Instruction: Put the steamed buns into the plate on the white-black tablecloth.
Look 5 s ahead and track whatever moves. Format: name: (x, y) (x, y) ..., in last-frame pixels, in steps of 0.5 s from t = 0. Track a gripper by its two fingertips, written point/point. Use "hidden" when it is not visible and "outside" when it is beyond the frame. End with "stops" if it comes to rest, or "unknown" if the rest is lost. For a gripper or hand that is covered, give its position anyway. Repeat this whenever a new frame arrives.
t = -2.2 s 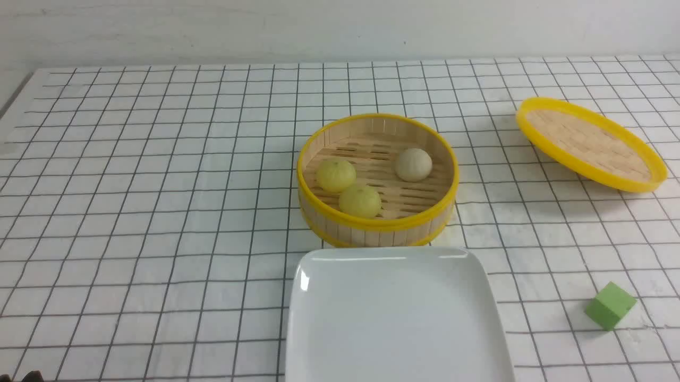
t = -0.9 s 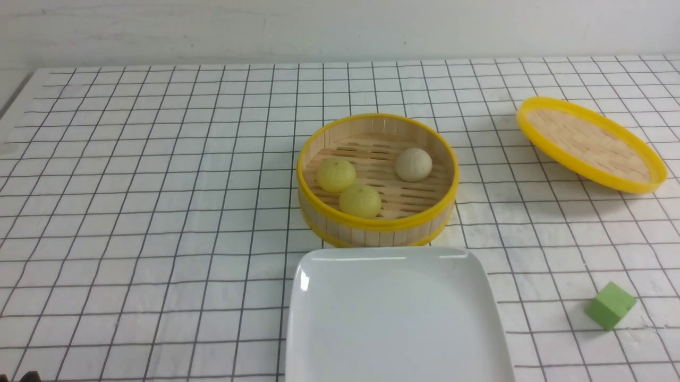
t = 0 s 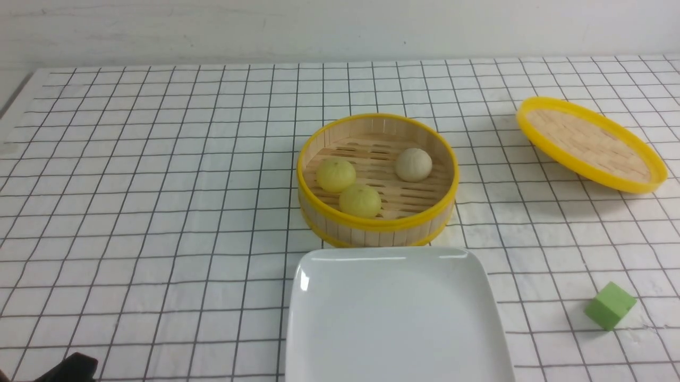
white steamed bun: (413, 164) (413, 164) (413, 164) (413, 164) (413, 164) (453, 182) (450, 287) (451, 309) (457, 306) stops
robot's left gripper: outside/(83, 365) (43, 373)/(43, 373) outside (88, 372)/(91, 371) (82, 372)/(86, 370) (80, 367)/(86, 364) (80, 353)/(88, 349) (78, 356)/(87, 353) (198, 261)/(198, 261) (325, 190)/(352, 188) (347, 194)/(373, 198)
robot's right gripper: outside outside (528, 278)/(529, 278) (429, 178)/(446, 175) (409, 157)/(424, 155) (460, 123)/(463, 123) (427, 288)/(440, 284) (530, 243)/(542, 236) (666, 338)/(666, 338) (667, 372)/(668, 371) (666, 371)/(668, 370)

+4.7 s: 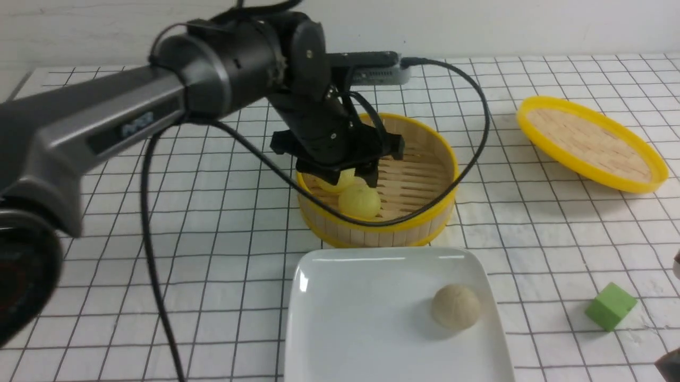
yellow steamed bun: (360, 202) (358, 202) (332, 156) (358, 273) (360, 302) (359, 301) (359, 301) (359, 301) hidden (359, 301) (359, 301)
yellow steamed bun: (336, 175) hidden (336, 175) hidden (336, 175) (339, 214) (343, 262) (347, 311) (379, 360) (400, 374) (399, 372)
robot's left gripper: (341, 177)/(375, 180) (356, 192)/(361, 192) (329, 86)/(331, 86) (352, 279)/(366, 281) (351, 194)/(389, 195) (331, 169)/(362, 169) (336, 149)/(338, 149) (318, 206)/(321, 206) (385, 356)/(393, 360) (373, 337)/(410, 352) (371, 318)/(380, 322)
robot's right gripper: (666, 371)/(668, 370) (665, 370)/(668, 368) (665, 370)/(668, 367) (661, 371)/(665, 367) (657, 368)/(663, 364) (655, 370)/(663, 365) (652, 372)/(661, 366) (649, 374)/(658, 368) (661, 376)/(673, 369) outside outside

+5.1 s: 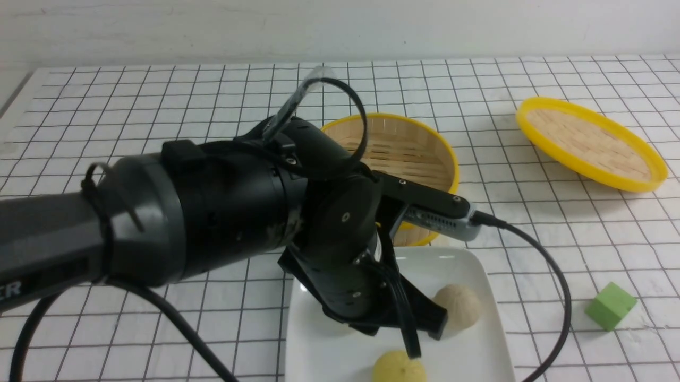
robot's left gripper: (374, 320)/(376, 321) (373, 319)/(374, 319) (370, 315)/(370, 315) (364, 309)/(366, 310) (314, 245)/(317, 247) (136, 220)/(140, 222) (141, 307)/(143, 308) (199, 334)/(201, 335) (120, 341)/(124, 342) (16, 376)/(21, 376) outside

